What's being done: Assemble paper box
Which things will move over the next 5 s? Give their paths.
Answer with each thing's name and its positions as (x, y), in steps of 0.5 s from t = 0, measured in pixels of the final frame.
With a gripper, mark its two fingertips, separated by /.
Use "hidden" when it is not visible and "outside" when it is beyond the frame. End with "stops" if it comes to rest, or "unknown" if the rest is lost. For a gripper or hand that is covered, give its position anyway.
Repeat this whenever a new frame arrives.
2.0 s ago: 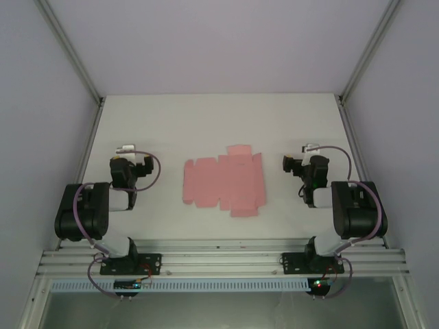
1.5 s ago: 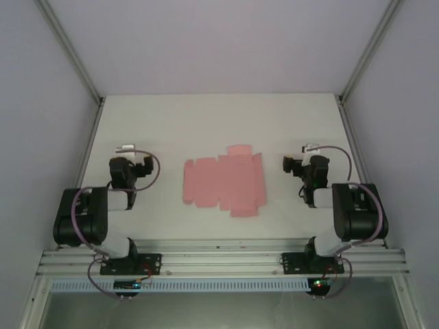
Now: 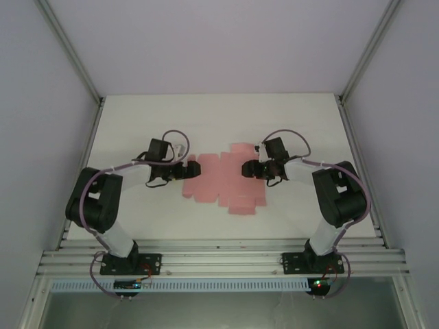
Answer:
pink paper box: (226, 179) (227, 177) (228, 175) (228, 173) (228, 157) (230, 141) (236, 140) (231, 152) (224, 178) (224, 183) (222, 181)
robot's left gripper: (183, 171)/(200, 169) (195, 170)/(203, 169) (197, 164)/(203, 163) (198, 167)/(198, 167) (199, 145)/(199, 145) (196, 139)/(196, 139) (195, 140)/(195, 140) (165, 140)/(187, 141) (162, 150)/(185, 149) (183, 126)/(204, 127) (196, 140)/(215, 146)
robot's right gripper: (243, 171)/(253, 172) (243, 170)/(253, 171) (244, 169)/(253, 170) (244, 168)/(254, 169) (257, 146)/(274, 145) (267, 150)/(278, 147) (268, 149)/(269, 148) (262, 164)/(262, 163) (257, 164)/(257, 163) (245, 158)/(246, 158) (247, 155)/(247, 154)

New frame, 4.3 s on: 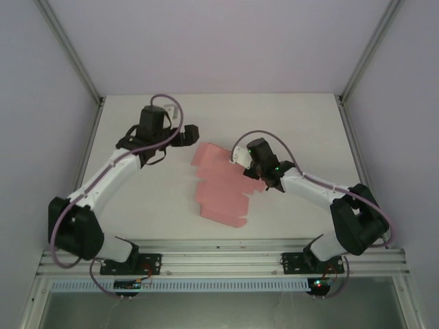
pink paper box: (225, 183) (223, 182) (221, 181) (221, 179) (222, 177) (223, 175) (225, 175) (227, 175) (231, 176) (232, 178) (235, 179)
robot's left gripper: (172, 130)/(195, 129) (192, 135)/(211, 139) (201, 144)/(220, 152) (204, 142)/(224, 149) (160, 153)/(181, 152) (179, 156)/(196, 156) (193, 157)/(210, 161) (186, 158)/(205, 162) (162, 157)/(183, 156) (166, 154)/(185, 151) (194, 157)/(210, 161)

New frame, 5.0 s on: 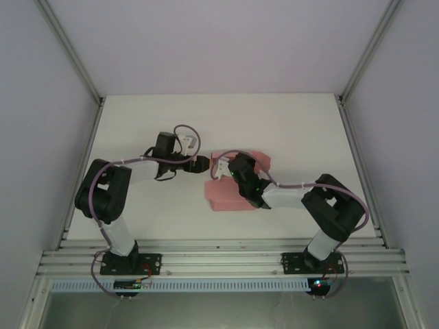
pink paper box: (235, 179) (234, 179) (234, 179) (233, 179) (232, 180) (229, 182) (227, 184) (225, 185) (220, 187) (218, 188) (217, 188)
robot's left gripper: (194, 157)/(210, 161) (194, 164)/(209, 168) (200, 163)/(211, 168) (206, 158)/(218, 164) (210, 158)/(221, 166) (213, 157)/(219, 161) (213, 154)/(214, 154) (211, 153)/(216, 156) (212, 156)/(213, 157) (210, 158)/(211, 158) (208, 158)/(210, 159)
robot's right gripper: (241, 154)/(241, 153) (241, 154)/(241, 154) (241, 155)/(241, 155) (242, 156)/(242, 156) (242, 157)/(242, 157) (241, 160)/(241, 159) (239, 162)/(239, 162) (239, 162)/(239, 162) (231, 178)/(240, 161) (232, 138)/(255, 126) (221, 155)/(240, 142)

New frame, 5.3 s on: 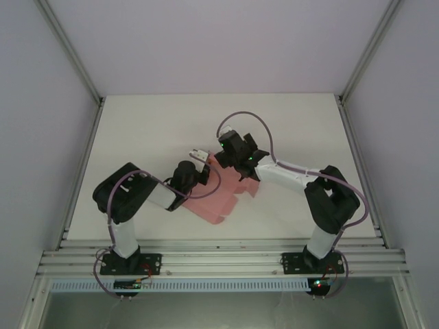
pink paper box: (217, 187) (215, 171) (215, 173) (213, 174) (214, 173) (214, 175) (212, 175) (210, 175) (208, 175) (203, 175) (203, 177)
robot's left gripper: (207, 158)/(208, 158) (198, 145)/(198, 145) (198, 148)/(199, 148) (196, 149)/(197, 149) (193, 149)/(194, 149) (196, 150)/(197, 150) (196, 151)/(197, 151) (191, 149)/(191, 149) (191, 149)/(192, 149) (191, 148)/(192, 149) (188, 151)/(189, 151)
robot's right gripper: (222, 153)/(242, 140) (247, 143)/(273, 138) (237, 152)/(261, 146) (238, 151)/(261, 145) (247, 166)/(271, 160) (240, 166)/(263, 159) (229, 167)/(251, 157) (248, 161)/(272, 153) (262, 166)/(284, 164) (228, 166)/(246, 158) (228, 167)/(245, 159)

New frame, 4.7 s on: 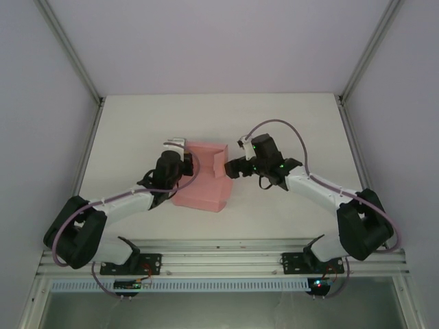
pink paper box: (202, 176) (203, 177) (206, 176) (213, 173) (221, 170) (214, 173) (207, 175) (204, 179) (206, 182) (206, 181) (206, 178)
robot's left gripper: (188, 150)/(189, 150) (188, 151)/(189, 151) (190, 152)/(190, 152) (191, 151)/(192, 151) (194, 150)/(194, 150) (195, 147)/(196, 147) (200, 148)/(200, 148) (215, 165)/(215, 166) (220, 156)/(220, 171) (190, 114)/(211, 129) (145, 151)/(170, 147)
robot's right gripper: (226, 166)/(244, 158) (228, 168)/(245, 160) (220, 165)/(233, 158) (232, 151)/(233, 151) (237, 149)/(238, 149) (223, 151)/(243, 145) (255, 150)/(278, 150) (272, 165)/(295, 169) (272, 168)/(294, 172) (252, 166)/(273, 162) (208, 168)/(218, 154)

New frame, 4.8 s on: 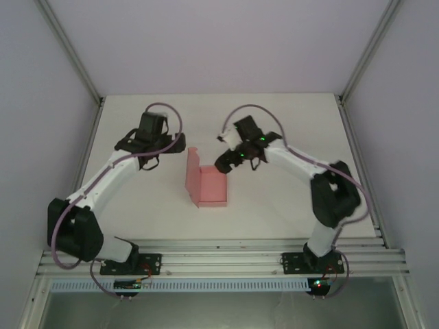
pink paper box: (206, 181) (204, 173) (205, 166) (219, 164) (219, 164) (220, 163) (220, 162) (221, 159) (221, 152) (221, 145) (220, 146)
robot's left gripper: (154, 138)/(179, 137) (139, 155)/(164, 149) (138, 154)/(163, 148) (158, 154)/(181, 152) (175, 142)/(197, 147) (188, 140)/(201, 145) (196, 145)/(198, 146) (199, 145)/(199, 145) (202, 126)/(202, 126) (205, 126)/(205, 126) (207, 137)/(207, 137)
robot's right gripper: (218, 164)/(232, 150) (211, 170)/(215, 164) (231, 164)/(231, 164) (237, 176)/(240, 176) (230, 161)/(254, 158) (233, 143)/(250, 134) (238, 148)/(242, 145) (240, 144)/(241, 144) (241, 130)/(241, 130) (239, 133)/(239, 133) (239, 141)/(240, 141)

